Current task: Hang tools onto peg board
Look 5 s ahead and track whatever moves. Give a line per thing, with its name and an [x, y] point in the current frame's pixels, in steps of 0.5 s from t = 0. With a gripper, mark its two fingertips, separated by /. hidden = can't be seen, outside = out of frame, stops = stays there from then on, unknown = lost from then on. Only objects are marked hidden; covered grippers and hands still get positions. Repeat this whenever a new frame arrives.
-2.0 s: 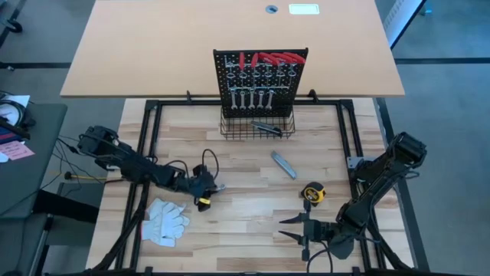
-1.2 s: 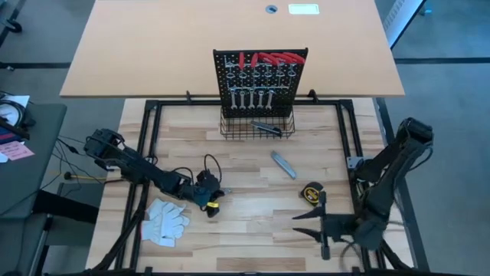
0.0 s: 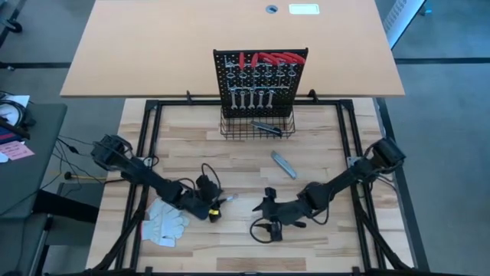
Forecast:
silver wrench: [225, 201] [226, 200] [227, 200] [227, 200] [227, 200] [228, 200] [227, 202] [217, 192] [219, 195] [222, 203] [225, 209]
robot's left gripper: [223, 192]/[226, 200] [225, 194]/[228, 202] [229, 196]/[231, 204] [219, 194]/[222, 202] [219, 201]/[224, 210] [217, 206]/[220, 211] [218, 206]/[218, 206] [215, 193]/[215, 193] [220, 198]/[220, 198] [223, 208]/[223, 208] [225, 210]/[225, 211]
robot's right gripper: [253, 224]/[252, 210] [241, 200]/[240, 191] [238, 194]/[238, 194] [240, 196]/[240, 195] [240, 196]/[240, 196] [240, 197]/[240, 196] [241, 195]/[241, 195] [243, 204]/[243, 198] [229, 202]/[228, 191] [228, 207]/[225, 196] [222, 214]/[220, 207]

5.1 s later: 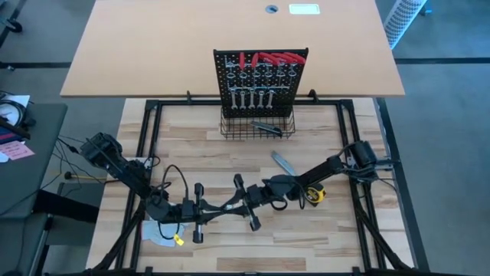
silver wrench: [225, 210] [228, 196] [261, 160] [275, 139] [281, 122] [287, 106] stops
robot's left gripper: [225, 210]/[225, 211] [225, 203]/[226, 210] [220, 199]/[223, 207] [222, 196]/[224, 203] stops
robot's right gripper: [222, 212]/[220, 208] [223, 199]/[223, 199] [258, 161]/[258, 160] [284, 122]/[284, 122] [280, 108]/[280, 108] [284, 104]/[285, 104] [283, 107]/[284, 107] [284, 107]/[284, 107] [282, 109]/[282, 108] [282, 106]/[282, 106] [283, 102]/[284, 102]

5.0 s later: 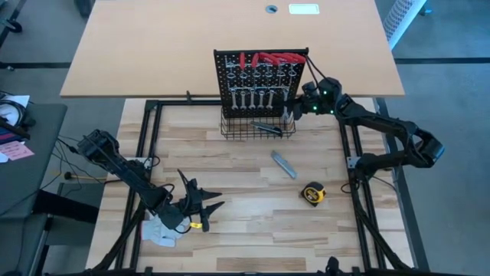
silver utility knife: [284, 164] [284, 164] [284, 164] [284, 164] [284, 164] [284, 164] [283, 164] [276, 171] [265, 129] hidden hidden
robot's right gripper: [283, 102]/[284, 102] [289, 106]/[292, 103] [296, 130]/[298, 125] [290, 174]/[290, 168] [279, 186]/[281, 173] [275, 166]/[283, 155] [276, 167]/[281, 160] [270, 172]/[272, 166] [258, 132]/[259, 125] [257, 129]/[257, 122] [257, 128]/[258, 116]

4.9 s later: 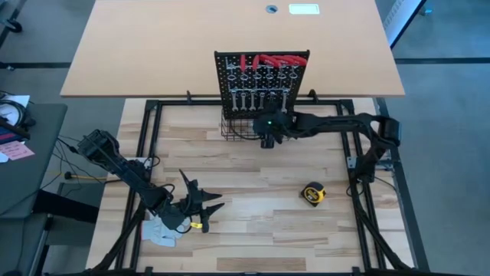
yellow and black tape measure: [313, 193] [313, 193] [313, 193] [313, 193] [313, 194] [309, 196] [297, 188] [277, 146] [277, 135] stops
robot's right gripper: [256, 129]/[257, 118] [273, 155]/[273, 143] [323, 197]/[329, 183] [321, 197]/[332, 185] [311, 198]/[320, 187] [311, 205]/[316, 196] [297, 200]/[299, 187] [280, 156]/[282, 144] [279, 146]/[281, 135] stops

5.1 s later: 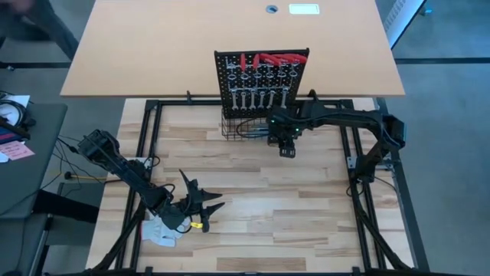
yellow and black tape measure: [278, 134] [278, 136] [277, 138] [275, 168] [274, 204] [273, 206] [272, 205] [274, 205] [275, 204] [278, 202] [281, 198]
robot's left gripper: [222, 196]/[224, 203] [222, 196]/[224, 203] [222, 196]/[224, 203] [222, 198]/[224, 206] [229, 202]/[231, 209] [243, 203]/[245, 211] [254, 203]/[256, 212] [263, 201]/[265, 213] stops
robot's right gripper: [281, 146]/[282, 135] [281, 145]/[282, 134] [279, 145]/[280, 133] [277, 180]/[274, 167] [278, 212]/[275, 199] [275, 214]/[272, 202] [272, 213]/[270, 199] [271, 213]/[269, 199] [272, 213]/[270, 199] [280, 214]/[277, 199] [281, 205]/[280, 191]

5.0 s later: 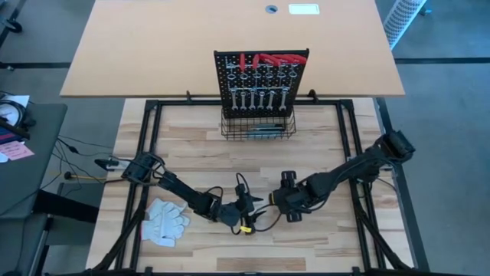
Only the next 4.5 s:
yellow and black tape measure: [281, 199] [291, 198] [306, 201] [303, 202] [296, 201] [289, 201] [284, 201] [282, 203] [282, 207] [284, 210]
robot's left gripper: [263, 200]/[266, 211] [262, 200]/[265, 211] [262, 201]/[265, 211] [262, 201]/[265, 211] [262, 201]/[265, 211] [267, 202]/[269, 213] [260, 195]/[262, 207] [263, 192]/[265, 204] [266, 191]/[269, 206] [268, 194]/[270, 210]
robot's right gripper: [281, 206]/[279, 191] [291, 205]/[289, 190] [305, 208]/[306, 193] [300, 209]/[301, 195] [295, 210]/[295, 197] [281, 212]/[281, 199] [281, 208]/[281, 195] [277, 211]/[276, 198] stops

